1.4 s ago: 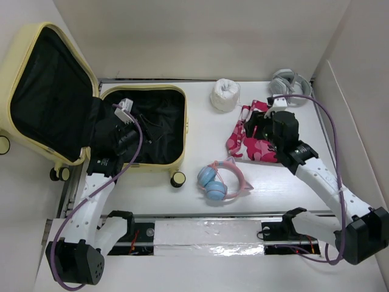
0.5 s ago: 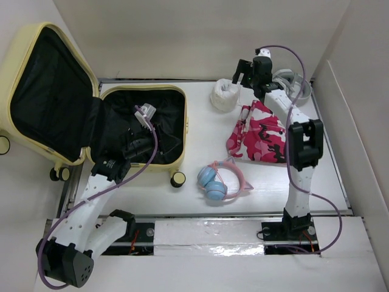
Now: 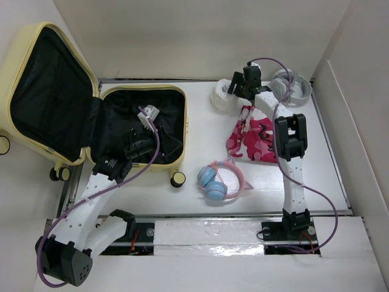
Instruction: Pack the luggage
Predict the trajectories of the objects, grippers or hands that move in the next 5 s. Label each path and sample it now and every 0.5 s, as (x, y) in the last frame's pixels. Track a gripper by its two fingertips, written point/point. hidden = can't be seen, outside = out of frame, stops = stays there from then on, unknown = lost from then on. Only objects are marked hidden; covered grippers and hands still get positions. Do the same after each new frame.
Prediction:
white drawstring pouch: (225, 95) hidden hidden hidden (136, 148) stops
grey-white headphones: (291, 88) (291, 88) (291, 88) (291, 88) (291, 88) (290, 88) (289, 88) (273, 90) (215, 87) (167, 95) (165, 103)
robot's left gripper: (178, 140)/(182, 142) (177, 140)/(182, 142) (166, 132)/(176, 137) (160, 128)/(171, 132) (160, 128)/(170, 132) (161, 128)/(171, 132) (161, 129)/(172, 132) (161, 129)/(171, 132) (159, 128)/(169, 132) stops
robot's right gripper: (230, 90)/(241, 94) (230, 95)/(234, 97) (181, 79)/(185, 79) (196, 93)/(197, 93) (293, 75)/(303, 84) (305, 87)/(312, 99) (299, 98)/(303, 108) (292, 104)/(293, 106) (275, 66)/(276, 67) (171, 92)/(172, 92) (176, 92)/(181, 92)

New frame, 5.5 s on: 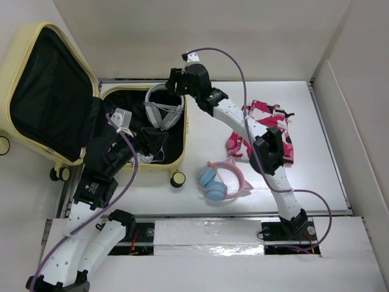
grey-white headphones: (164, 107) (164, 107) (159, 111) (157, 115) stops
pink and blue cat-ear headphones: (223, 180) (223, 180) (223, 180) (223, 180) (223, 180) (223, 180) (223, 179) (219, 170) (180, 133) (141, 109) (130, 112)
robot's right gripper: (168, 84)/(179, 82) (154, 104)/(167, 98) (147, 112)/(156, 108) (137, 117)/(148, 110) (182, 113)/(182, 113) (234, 170)/(244, 169) (237, 179)/(244, 178) (241, 174)/(242, 174) (204, 128)/(205, 128) (154, 101)/(155, 101) (138, 103)/(147, 101)

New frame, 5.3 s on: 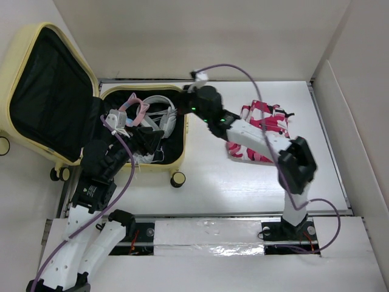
pink camouflage garment: (261, 134) (261, 134) (248, 132) (238, 127) (235, 125) (235, 125) (234, 124) (232, 122) (231, 122) (236, 126) (250, 133)
robot's left gripper: (154, 127)/(163, 130) (156, 128)/(163, 130) (158, 128)/(166, 130) (159, 128)/(166, 130) (160, 128)/(168, 130) (159, 128)/(166, 131) (167, 129)/(175, 131) (212, 125)/(225, 129) (217, 151)/(232, 153) (219, 158)/(235, 159) (222, 153)/(237, 150)
robot's right gripper: (174, 98)/(174, 98) (284, 127)/(295, 138) (273, 129)/(278, 136) (261, 89)/(268, 96) (234, 141)/(234, 141) (237, 148)/(246, 155) (229, 143)/(237, 149) (256, 116)/(257, 116) (245, 108)/(256, 113) (269, 127)/(269, 127) (273, 132)/(276, 144)

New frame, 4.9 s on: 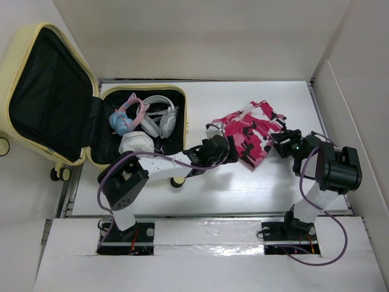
pink camouflage garment: (250, 133) (250, 133) (251, 131) (252, 129) (222, 119) (165, 118) (140, 121) stops
robot's left gripper: (222, 155)/(237, 153) (225, 150)/(238, 145) (230, 148)/(241, 141) (232, 140)/(234, 139) (213, 102)/(215, 102) (127, 110)/(128, 109) (104, 124)/(106, 123) (100, 132)/(111, 120) (108, 105)/(114, 100) (136, 122)/(140, 122) (143, 123)/(149, 125)
robot's right gripper: (272, 134)/(274, 142) (282, 118)/(290, 127) (267, 121)/(279, 124) (264, 124)/(277, 124) (265, 123)/(279, 125) (265, 126)/(278, 128) (262, 127)/(276, 129) (258, 131)/(260, 131) (207, 150)/(207, 150) (150, 173)/(160, 165) (136, 176)/(148, 171)

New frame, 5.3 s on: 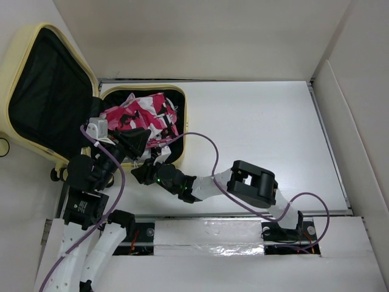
pale yellow suitcase: (92, 107) (92, 107) (92, 107) (92, 107) (92, 107) (92, 107) (92, 107) (92, 107) (93, 107) (103, 108) (122, 115)
robot's left gripper: (145, 127)/(150, 128) (140, 127)/(146, 128) (138, 126)/(145, 126) (139, 130)/(147, 130) (116, 122)/(117, 121) (73, 150)/(75, 146) (40, 161)/(51, 140) (36, 145)/(43, 133) (38, 145)/(39, 143) (67, 132)/(69, 131) (109, 125)/(111, 125)
robot's right gripper: (133, 168)/(137, 167) (141, 147)/(141, 147) (159, 128)/(162, 127) (168, 138)/(178, 132) (200, 136)/(200, 136) (214, 136)/(214, 136) (211, 137)/(211, 137) (209, 139)/(209, 139) (218, 134)/(218, 134) (219, 138)/(219, 138) (219, 138)/(219, 138)

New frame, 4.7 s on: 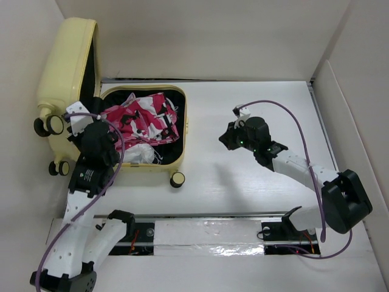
pale yellow suitcase: (108, 108) (135, 120) (140, 122) (140, 122) (140, 122) (151, 121) (184, 122) (201, 123) stops
white drawstring pouch: (137, 150) (137, 150) (137, 150) (137, 150) (137, 150) (146, 150) hidden hidden hidden hidden hidden
robot's left gripper: (78, 132)/(80, 131) (135, 123)/(151, 126) (129, 97)/(141, 96) (77, 108)/(82, 102) (73, 131)/(77, 127) (94, 141)/(96, 138) (141, 149)/(144, 146) (174, 155)/(182, 153) (146, 63)/(160, 52) (137, 88)/(149, 80) (150, 107)/(160, 99)
robot's right gripper: (219, 138)/(219, 138) (220, 138)/(220, 138) (222, 135)/(222, 135) (221, 133)/(221, 133) (219, 133)/(219, 133) (222, 131)/(222, 131) (251, 121)/(254, 121) (267, 120)/(267, 120) (261, 130)/(261, 130) (252, 147)/(252, 147) (250, 143)/(250, 143)

